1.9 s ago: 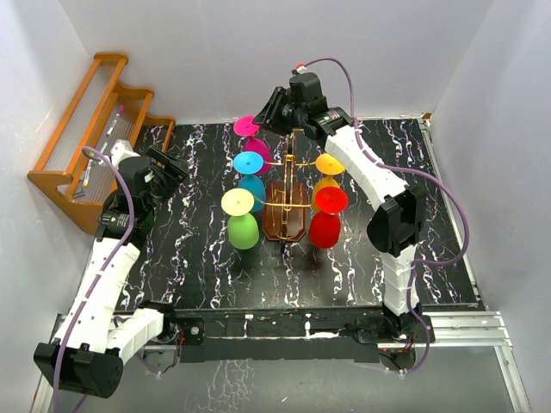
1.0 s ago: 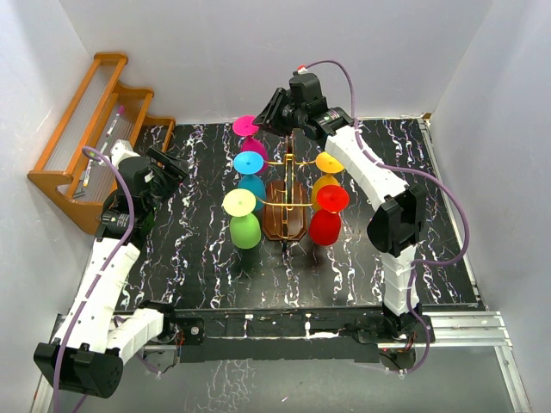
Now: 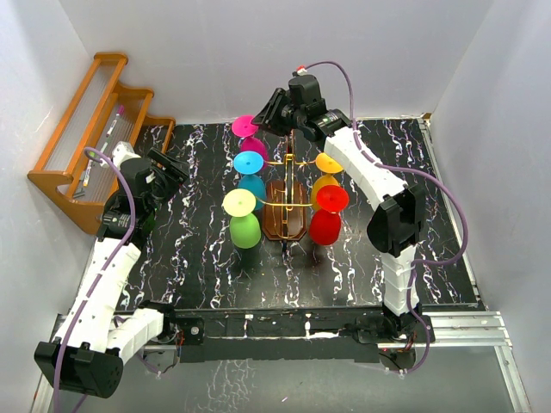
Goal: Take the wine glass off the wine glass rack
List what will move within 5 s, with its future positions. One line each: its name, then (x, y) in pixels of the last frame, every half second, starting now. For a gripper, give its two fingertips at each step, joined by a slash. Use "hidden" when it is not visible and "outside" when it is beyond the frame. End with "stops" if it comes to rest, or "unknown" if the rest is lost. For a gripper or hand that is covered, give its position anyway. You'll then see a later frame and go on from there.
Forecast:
pink wine glass: (251, 146) (253, 149) (261, 147) (260, 143) (256, 139) (257, 139) (261, 138) (264, 138) (261, 148) (232, 140) (227, 114)
robot's left gripper: (173, 179)/(185, 164) (173, 180)/(186, 165) (174, 180)/(186, 166) (174, 180)/(186, 166) (174, 180)/(186, 166) (175, 181)/(187, 166) (175, 181)/(187, 166) (177, 181)/(189, 167) (179, 164)/(191, 151) (176, 142)/(191, 128) (170, 122)/(184, 108)
robot's right gripper: (253, 123)/(258, 126) (251, 125)/(256, 128) (253, 124)/(253, 124) (257, 121)/(257, 122) (253, 120)/(254, 120) (255, 118)/(256, 118) (262, 118)/(262, 118) (264, 115)/(264, 116) (258, 126)/(259, 127) (231, 118)/(232, 118) (222, 106)/(223, 106)

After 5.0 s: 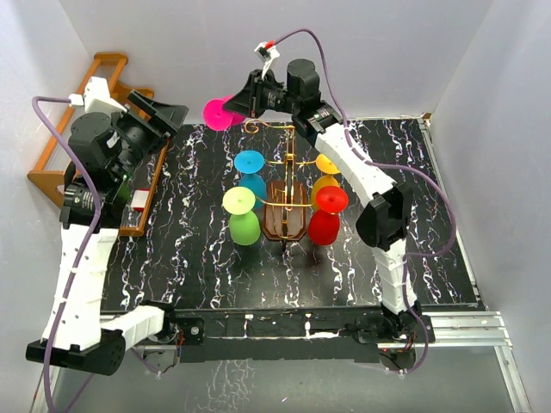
pink wine glass: (226, 112) (271, 90) (291, 82) (284, 85) (268, 89) (263, 86) (265, 89) (258, 83) (237, 70) (234, 88) (249, 105)
robot's left gripper: (172, 120)/(185, 107) (222, 100)/(228, 88) (243, 112)/(244, 95) (247, 136)/(247, 115) (247, 138)/(248, 119) (248, 136)/(249, 130) (249, 136)/(249, 135) (249, 128)/(249, 127) (212, 101)/(212, 100) (201, 119)/(202, 119) (214, 128)/(216, 127)
robot's right gripper: (223, 106)/(223, 106) (266, 115)/(267, 114) (274, 131)/(274, 130) (268, 131)/(268, 130) (250, 139)/(251, 138) (247, 135)/(247, 133) (247, 140)/(247, 139) (268, 136)/(279, 120) (290, 88)/(301, 81) (299, 77)/(307, 75) (283, 93)/(288, 92)

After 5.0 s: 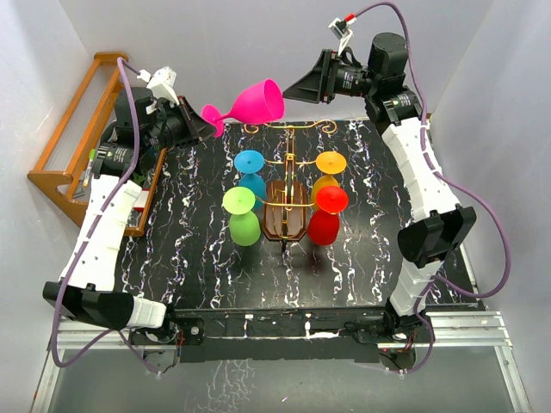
pink wine glass: (251, 106) (253, 108) (272, 97) (337, 88) (394, 109) (388, 132) (381, 156) (380, 162) stops
robot's left gripper: (214, 128)/(215, 128) (217, 131)/(218, 130) (206, 132)/(225, 126) (192, 142)/(216, 125) (194, 142)/(217, 126) (196, 155)/(220, 137) (196, 156)/(220, 139) (215, 154)/(230, 142) (236, 165)/(244, 156) (243, 165)/(244, 164) (240, 165)/(242, 164)
robot's right gripper: (283, 93)/(288, 92) (267, 98)/(274, 97) (272, 100)/(272, 100) (360, 67)/(361, 67) (407, 138)/(408, 139) (398, 158)/(401, 159) (393, 150)/(401, 154) (385, 86)/(393, 91) (377, 90)/(384, 95) stops

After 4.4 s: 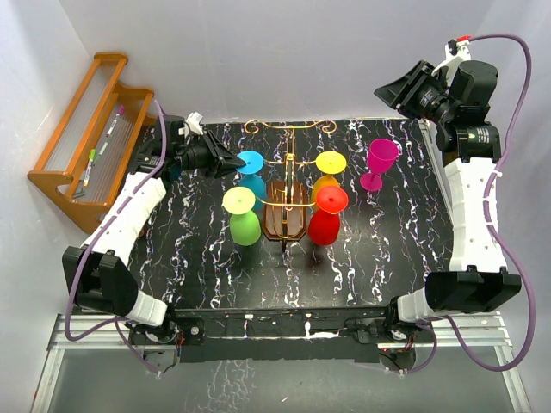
blue wine glass: (251, 183) (244, 182) (237, 181) (240, 177) (246, 171) (256, 173) (262, 164) (269, 117) (275, 82) (285, 93) (278, 90)
green wine glass: (243, 220) (243, 220) (243, 220) (243, 220) (243, 220) (243, 220) (243, 215) (238, 207) stops
robot's left gripper: (242, 166)/(245, 163) (241, 165)/(243, 163) (240, 164)/(241, 163) (239, 153)/(239, 152) (245, 146)/(245, 145) (253, 152)/(254, 151) (256, 147)/(256, 146) (253, 101)/(253, 100) (266, 72)/(266, 72) (277, 83)/(277, 83) (273, 83)/(273, 83)
robot's right gripper: (377, 91)/(384, 95) (378, 91)/(384, 95) (376, 95)/(383, 99) (376, 95)/(382, 99) (376, 95)/(381, 99) (375, 95)/(381, 99) (370, 93)/(376, 97) (359, 88)/(364, 90) (305, 95)/(307, 93) (290, 100)/(291, 99) (281, 106)/(283, 105)

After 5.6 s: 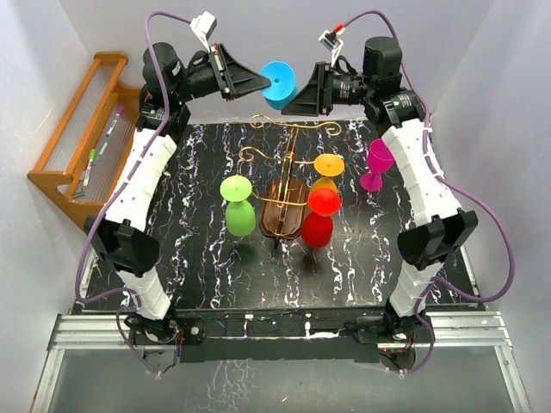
blue wine glass: (279, 88) (278, 96) (288, 98) (299, 86) (313, 78) (321, 73) (325, 70) (318, 73) (308, 78) (306, 82) (301, 78)
robot's left gripper: (271, 81)/(271, 80) (271, 88)/(271, 87) (277, 97)/(277, 96) (268, 99)/(276, 86) (272, 100)/(273, 79) (274, 116)/(277, 99) (273, 119)/(278, 101) (275, 116)/(279, 99) (277, 115)/(279, 109) (278, 115)/(278, 113) (269, 102)/(269, 100)
robot's right gripper: (281, 110)/(284, 109) (279, 107)/(282, 106) (278, 105)/(279, 105) (280, 114)/(281, 114) (296, 113)/(297, 112) (298, 109)/(299, 108) (300, 108)/(300, 107) (294, 111)/(295, 110) (286, 116)/(287, 115) (285, 115)/(285, 114) (292, 125)/(304, 111)

